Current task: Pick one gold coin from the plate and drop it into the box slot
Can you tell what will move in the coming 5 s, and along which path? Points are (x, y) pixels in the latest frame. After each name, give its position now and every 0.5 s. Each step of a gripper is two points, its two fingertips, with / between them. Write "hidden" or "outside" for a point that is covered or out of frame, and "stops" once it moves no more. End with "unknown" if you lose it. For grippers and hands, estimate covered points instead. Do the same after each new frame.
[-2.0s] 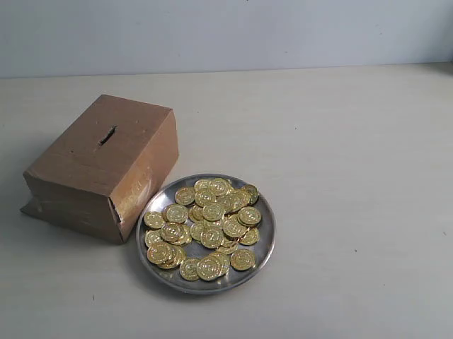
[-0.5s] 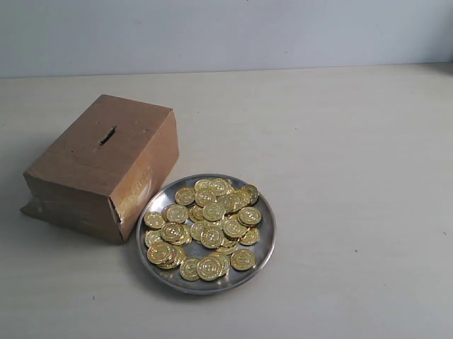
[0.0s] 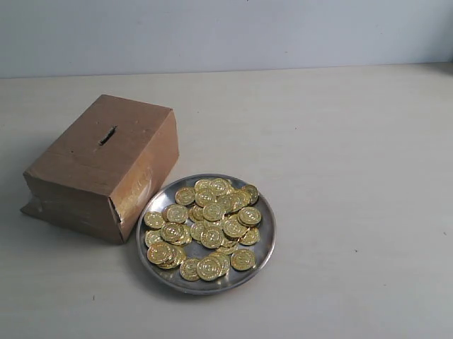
robot's right gripper: outside (443, 107)/(443, 107) (341, 104)/(342, 104) (264, 163)/(264, 163) (236, 207)/(238, 204) (228, 228)/(237, 198) (209, 263)/(208, 225) (209, 277)/(209, 238) (210, 278)/(210, 239) stops

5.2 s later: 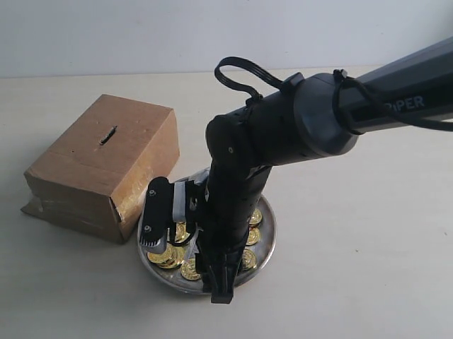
robot's left gripper: outside outside outside outside outside outside outside outside outside outside (44, 126)/(53, 115)
robot's right gripper: (209, 282)/(210, 244) (212, 280)/(212, 242) (212, 281)/(213, 242) (213, 276)/(213, 248) (207, 263)/(208, 234) (205, 238)/(206, 207) (197, 229)/(199, 198) stops

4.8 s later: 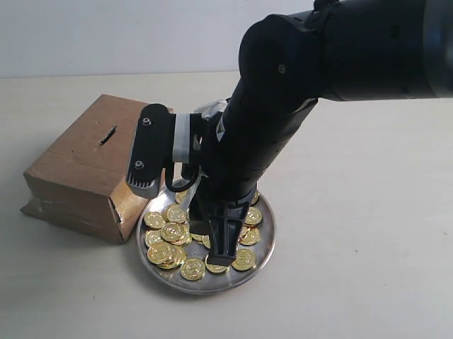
gold coin: hidden hidden (188, 184) (188, 184) (187, 180) hidden hidden (193, 167) (163, 114) (133, 127) (103, 139)
robot's left gripper: outside (75, 148)/(89, 125) (106, 183)/(115, 157) (169, 190)/(183, 167) (183, 186)/(197, 160) (195, 189)/(211, 167) (203, 177)/(210, 169) (206, 171)/(206, 171) (171, 105)/(172, 104) (103, 96)/(104, 96) (110, 127)/(112, 128)
robot's right gripper: (197, 232)/(199, 201) (197, 232)/(199, 201) (192, 203)/(195, 169) (192, 202)/(195, 169) (189, 199)/(193, 165) (185, 193)/(189, 159) (185, 193)/(189, 159) (186, 200)/(195, 148) (251, 172)/(251, 172) (272, 205)/(272, 205) (271, 205)/(271, 204)

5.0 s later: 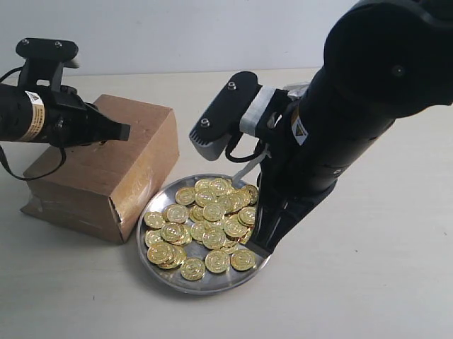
robot's left gripper: (110, 127)/(112, 128) (114, 130)/(115, 130) (107, 127)/(139, 133) (81, 27)/(93, 29) outside outside stops
robot's right gripper: (271, 205)/(271, 204) (269, 206)/(269, 206) (269, 206)/(269, 206) (254, 189)/(255, 189) (240, 77)/(240, 77) outside outside outside stops

